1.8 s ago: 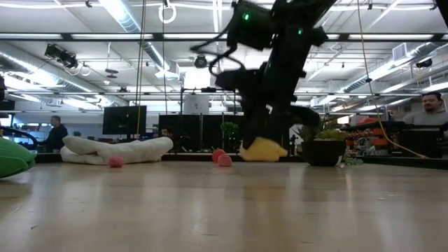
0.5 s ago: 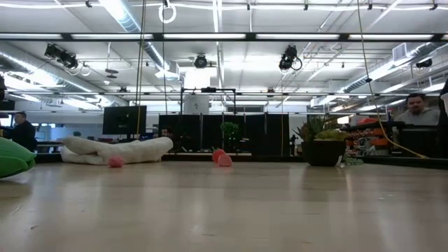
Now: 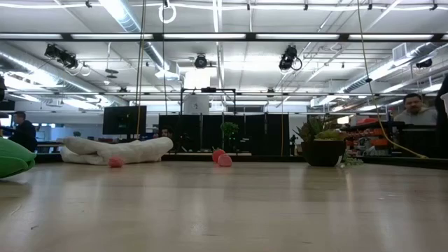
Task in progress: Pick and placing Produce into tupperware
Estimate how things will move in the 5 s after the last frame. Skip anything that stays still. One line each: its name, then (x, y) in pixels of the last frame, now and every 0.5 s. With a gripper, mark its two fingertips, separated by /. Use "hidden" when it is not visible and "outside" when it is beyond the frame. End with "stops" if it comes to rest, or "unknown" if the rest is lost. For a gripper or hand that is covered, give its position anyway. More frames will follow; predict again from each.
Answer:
robot's left gripper: outside outside (191, 3)/outside (157, 18)/(163, 8) (159, 18)/(165, 8) (163, 18)/(170, 8) (166, 17)/(172, 8) (166, 17)/(172, 7) (170, 15)/(176, 5) stops
robot's right gripper: outside outside outside (308, 3)/(323, 21) (242, 44)/(253, 55) (211, 97)/(221, 106) (202, 114)/(214, 117) (209, 129)/(221, 131) (212, 133)/(223, 135) (209, 137)/(220, 138) (209, 137)/(221, 139)

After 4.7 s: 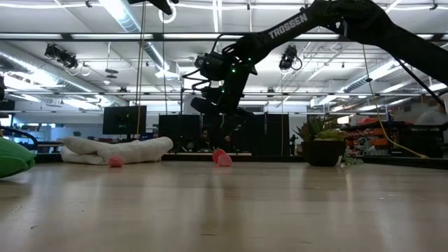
robot's right gripper: (209, 137)/(220, 139) (209, 137)/(220, 139) (207, 147)/(219, 148) (206, 146)/(217, 147) (206, 142)/(209, 143) (209, 140)/(212, 141) (209, 140)/(218, 143) (207, 143)/(216, 147) (208, 144)/(216, 147) (210, 144)/(211, 145) (209, 143)/(211, 144)

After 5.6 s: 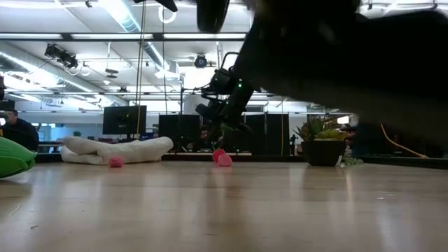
red toy radish: (219, 156) (218, 157) (218, 157) (218, 157) (218, 157) (218, 157) (218, 157) (214, 157) (214, 143) (218, 121) hidden
robot's right gripper: (206, 144)/(218, 149) (205, 152)/(215, 157) (203, 132)/(212, 137) (225, 126)/(229, 129) (230, 141)/(234, 142) (234, 152)/(238, 153) (230, 151)/(233, 152) (227, 151)/(227, 151) (222, 142)/(222, 142) (246, 74)/(246, 74) outside

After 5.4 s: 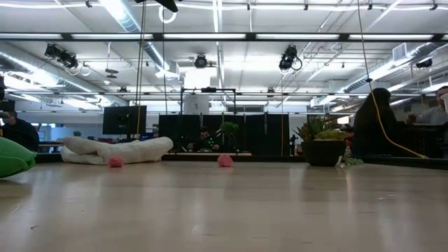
robot's left gripper: (176, 12)/(181, 2) (176, 12)/(181, 2) (176, 12)/(181, 2) (186, 26)/(192, 18) (209, 102)/(217, 100) (218, 147)/(226, 147) (219, 147)/(228, 147) (201, 149)/(208, 148) (134, 113)/(132, 112) (12, 87)/(3, 77) outside
robot's right gripper: outside outside outside (348, 45)/(363, 58) (295, 43)/(308, 52) stops

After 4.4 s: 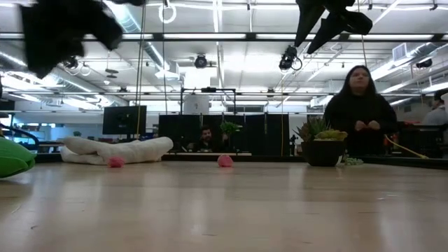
green plush corn: (10, 157) (10, 157) (9, 158) (11, 157) (35, 139) (152, 62) (294, 23) hidden hidden hidden hidden
robot's left gripper: (39, 79)/(32, 73) outside outside outside outside (154, 85)/(148, 60) (333, 25)/outside outside outside outside outside
robot's right gripper: (296, 47)/(308, 54) (296, 47)/(308, 54) (295, 46)/(307, 53) (295, 46)/(307, 53) (295, 46)/(307, 53) (312, 16)/(322, 25) outside/(338, 9) (341, 13)/(348, 19) stops

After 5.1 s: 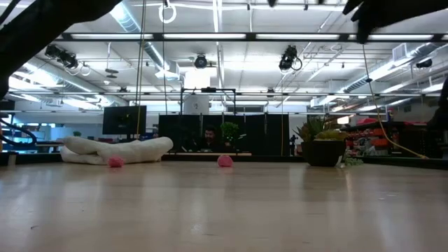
pink toy raspberry: (116, 162) (116, 162) (116, 162) (116, 162) (116, 162) (106, 161) (84, 161) (66, 162) stops
robot's left gripper: outside (245, 95)/(252, 83) (146, 122)/(141, 118) (96, 139)/(92, 139) (114, 149)/(112, 151) (105, 161)/(105, 164) (101, 165)/(101, 168) (75, 149)/(71, 151) (71, 148)/(65, 151) (52, 157)/(45, 161) (64, 162)/(59, 167)
robot's right gripper: (343, 15)/(351, 21) (345, 14)/(352, 22) (336, 18)/(342, 27) (318, 41)/(325, 46) (314, 43)/(322, 48) stops

